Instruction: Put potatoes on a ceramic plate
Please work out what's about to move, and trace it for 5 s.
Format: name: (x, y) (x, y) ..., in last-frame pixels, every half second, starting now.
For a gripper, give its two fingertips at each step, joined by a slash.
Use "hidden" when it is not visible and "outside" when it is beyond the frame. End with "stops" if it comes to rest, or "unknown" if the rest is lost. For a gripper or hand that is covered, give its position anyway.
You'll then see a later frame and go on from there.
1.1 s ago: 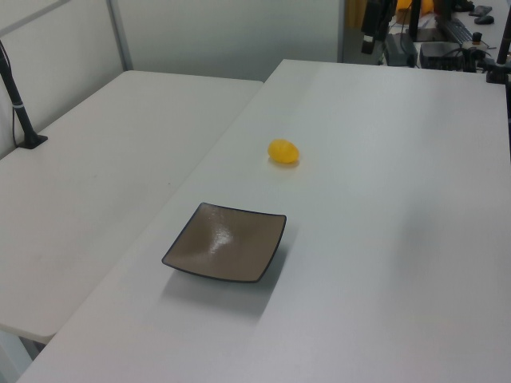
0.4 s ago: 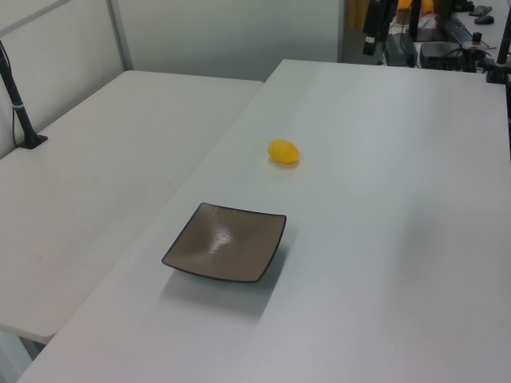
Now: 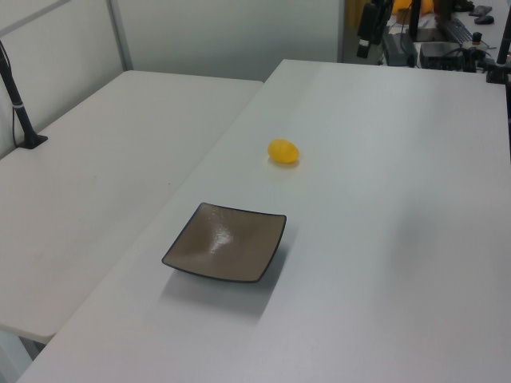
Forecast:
yellow potato: (283, 152) (283, 152) (283, 152) (283, 152) (283, 152) (283, 152) (284, 152) (284, 149) (281, 129) (283, 108) (272, 129)
gripper: (374, 45)/(362, 58) (361, 62)/(349, 76) (330, 57)/(311, 69) (301, 79)/(279, 89) (290, 105)/(270, 117) (288, 129)/(269, 143) (290, 143)/(273, 158) (289, 150)/(277, 161) (286, 129)/(273, 140) (287, 110)/(274, 120) (277, 131)/(263, 142)

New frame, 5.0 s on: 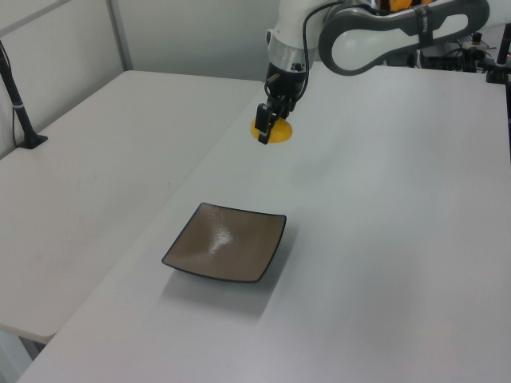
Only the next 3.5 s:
yellow potato: (271, 130) (244, 154) (234, 201) (231, 231) (228, 244) stops
gripper: (276, 132)/(263, 143) (247, 156)/(235, 168) (235, 198)/(225, 212) (233, 230)/(223, 247) (235, 222)/(221, 245) (267, 134)/(249, 151) (363, 58)/(342, 73) (396, 63)/(376, 78)

